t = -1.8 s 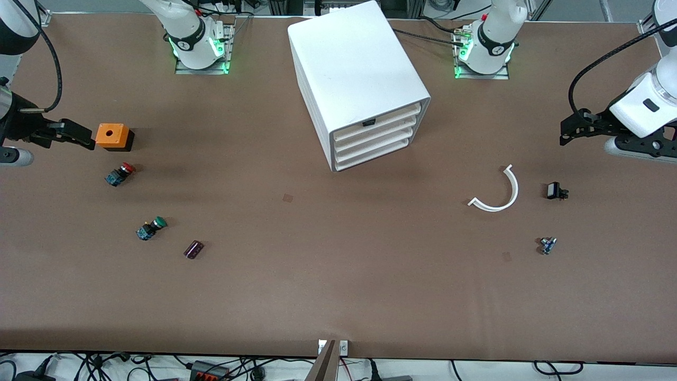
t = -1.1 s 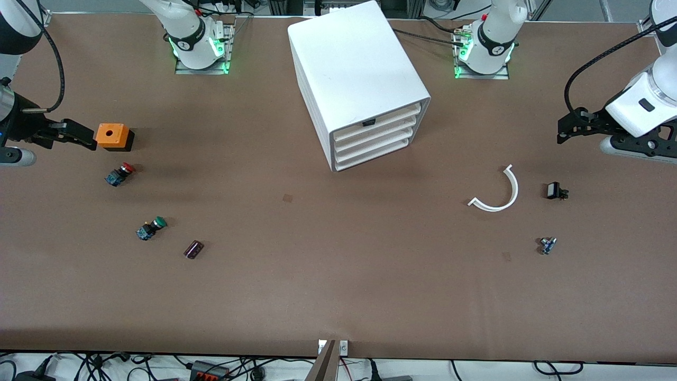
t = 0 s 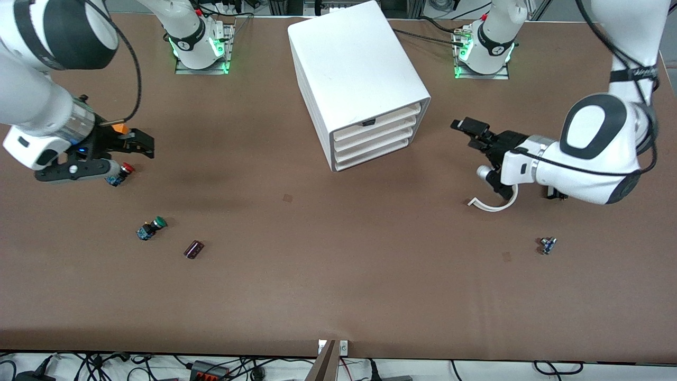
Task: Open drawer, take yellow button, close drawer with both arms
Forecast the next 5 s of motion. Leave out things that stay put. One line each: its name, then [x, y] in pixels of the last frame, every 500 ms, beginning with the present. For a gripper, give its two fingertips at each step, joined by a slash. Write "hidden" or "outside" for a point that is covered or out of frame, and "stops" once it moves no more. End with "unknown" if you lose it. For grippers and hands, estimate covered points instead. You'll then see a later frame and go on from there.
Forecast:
white top drawer: [378, 119] [378, 119] [378, 119] [378, 119] [385, 134] [388, 143] stops
robot's left gripper: [452, 124]/[468, 142] [415, 130]/[418, 147] [392, 115]/[391, 126] [390, 114]/[389, 116] [400, 136]/[400, 139] [411, 161]/[412, 167] [446, 156]/[458, 170] [503, 163]/[534, 174] [528, 177]/[566, 186] [530, 148]/[570, 156] [543, 145]/[584, 151]
robot's right gripper: [111, 160]/[151, 155] [147, 171]/[184, 162] [152, 173]/[189, 164] [162, 172]/[199, 162] [176, 172]/[213, 160] [192, 174]/[227, 161] [253, 178]/[288, 167] [313, 170]/[348, 161] [351, 165]/[386, 156] [364, 161]/[397, 151] [369, 163]/[400, 153]

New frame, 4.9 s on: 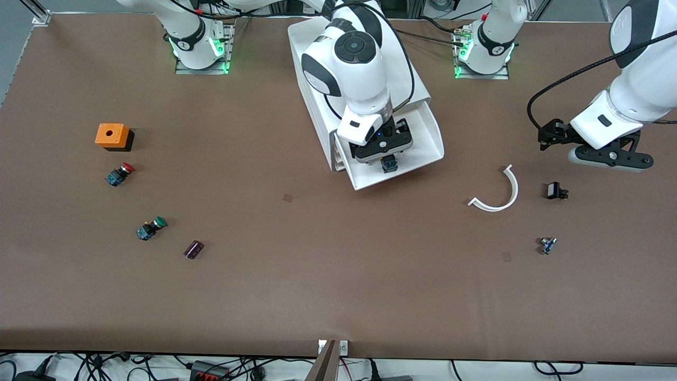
white top drawer: [389, 145] [389, 145] [389, 145] [389, 145] [389, 145] [389, 145] [389, 144] [384, 133] [379, 122] stops
yellow push button: [387, 157] [386, 158] [379, 161] [332, 181] [245, 210] [215, 208] [220, 201] [225, 200] stops
robot's left gripper: [543, 147]/[583, 153] [548, 146]/[589, 150] [548, 146]/[589, 151] [532, 145]/[573, 153] [494, 182]/[531, 186] [427, 204]/[460, 199] [390, 192]/[421, 187] [375, 166]/[405, 162] [365, 145]/[394, 141] [366, 139]/[396, 136] [375, 148]/[406, 143]
robot's right gripper: [368, 161]/[400, 151] [374, 166]/[397, 159] [377, 167]/[391, 163] [319, 187]/[336, 185] [233, 218]/[249, 216] [208, 215]/[221, 212] [215, 205]/[227, 201] [219, 206]/[231, 202] [212, 212]/[233, 206] [182, 212]/[214, 207] [126, 200]/[164, 199]

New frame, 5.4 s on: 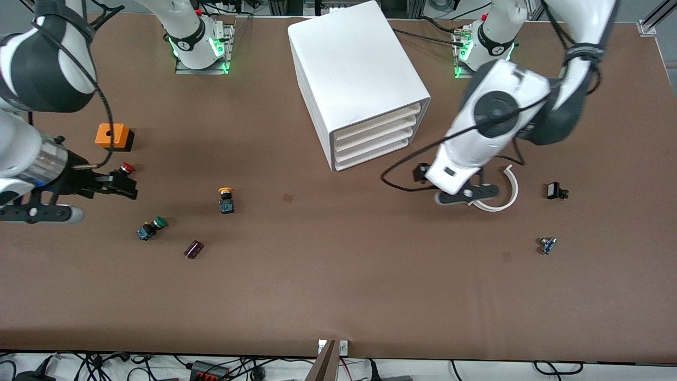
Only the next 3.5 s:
robot's left gripper: [424, 180]/[458, 175] [508, 171]/[549, 173] [570, 158]/[614, 165] [558, 142]/[602, 150] [560, 140]/[603, 147] stops
robot's right gripper: [94, 194]/[133, 195] [37, 182]/[77, 187] [25, 171]/[67, 174] [40, 158]/[80, 160] [45, 150]/[85, 150] stops

